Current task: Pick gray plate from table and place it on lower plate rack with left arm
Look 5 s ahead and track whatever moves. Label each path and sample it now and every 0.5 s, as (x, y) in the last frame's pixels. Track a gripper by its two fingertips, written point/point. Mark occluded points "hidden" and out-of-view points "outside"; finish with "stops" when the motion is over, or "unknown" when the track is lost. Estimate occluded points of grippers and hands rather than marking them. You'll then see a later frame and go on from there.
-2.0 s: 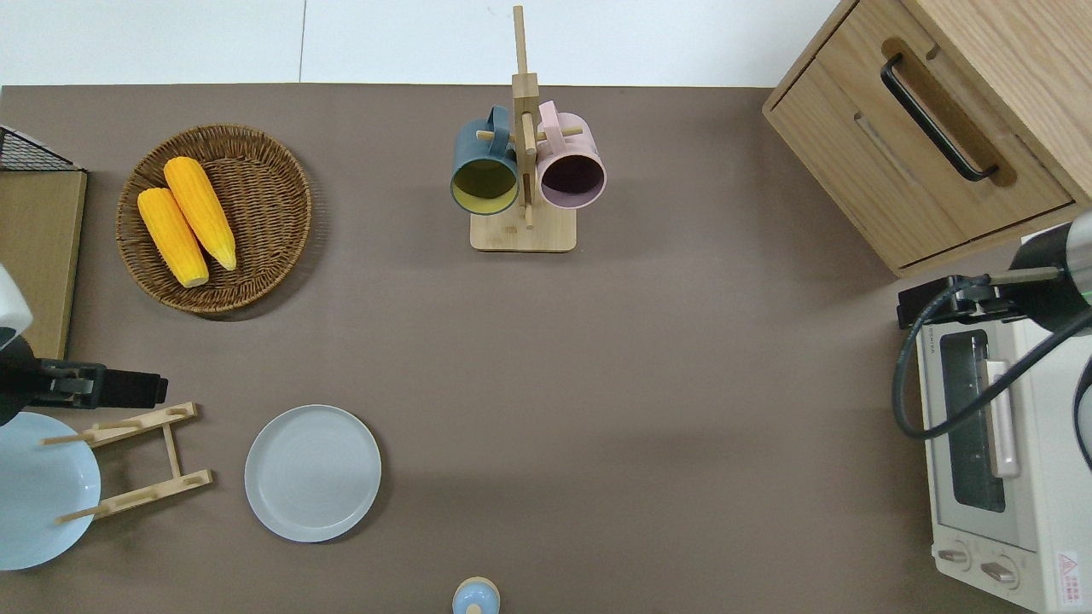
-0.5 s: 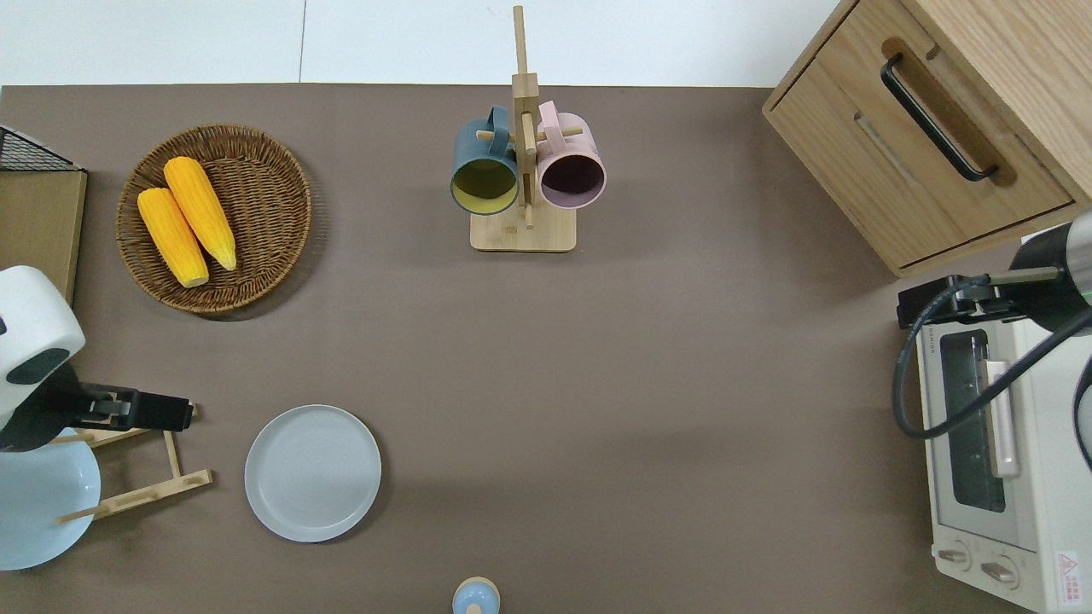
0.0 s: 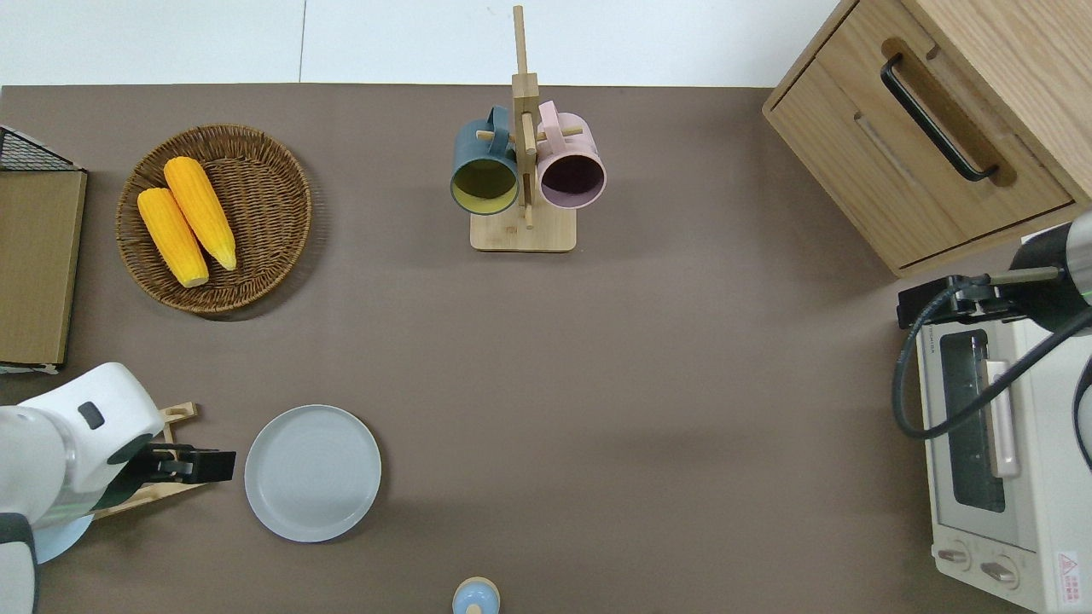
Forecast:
gray plate: (312, 472) (312, 472) (312, 472) (312, 472) (312, 472) (313, 472) (328, 459) (341, 447) (335, 446) (329, 446) (321, 447)
robot's left gripper: (227, 462)/(146, 457) (261, 465)/(188, 458) (269, 462)/(198, 452) (278, 455)/(211, 441) (296, 447)/(234, 432) (307, 441)/(247, 426) (306, 437)/(266, 426) (292, 431)/(284, 429) (292, 431)/(285, 429) (285, 432)/(279, 430) (263, 431)/(258, 430)

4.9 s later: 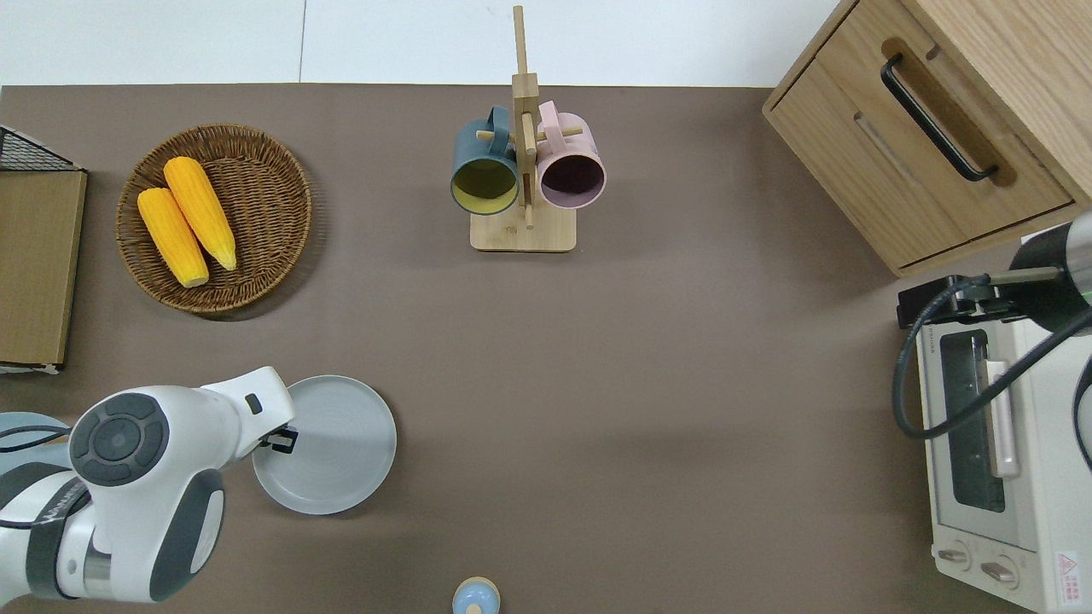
gray plate: (324, 445) (300, 458) (274, 469) (231, 473) (188, 476) (113, 470) (89, 452) (86, 440) (67, 435) (68, 437) (89, 446)
robot's left gripper: (267, 430)/(262, 429) (242, 442)/(237, 441) (209, 458)/(204, 457) (160, 469)/(154, 468) (106, 469)/(100, 468) (15, 468)/(8, 468) outside outside outside (0, 470)/outside (25, 483)/(19, 486)

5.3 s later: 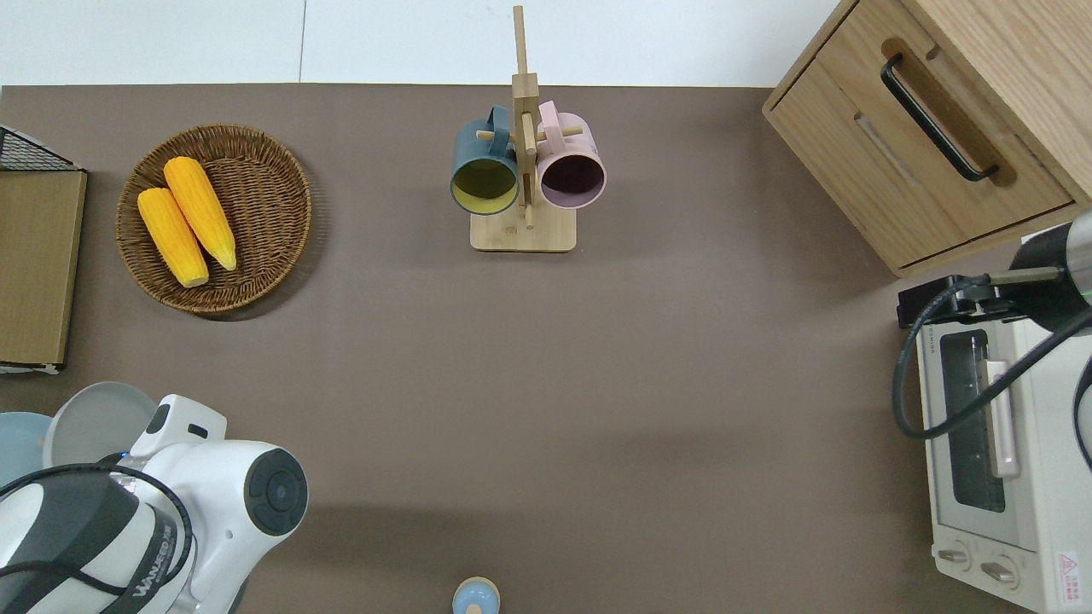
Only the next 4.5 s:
robot's left gripper: (50, 493)/(44, 496) (65, 498)/(55, 502) (117, 480)/(38, 517) (159, 446)/(75, 487) (231, 401)/(140, 437) (283, 392)/(182, 409) (293, 365)/(197, 369) (279, 360)/(181, 362) (268, 365)/(170, 368) (234, 361)/(137, 362)

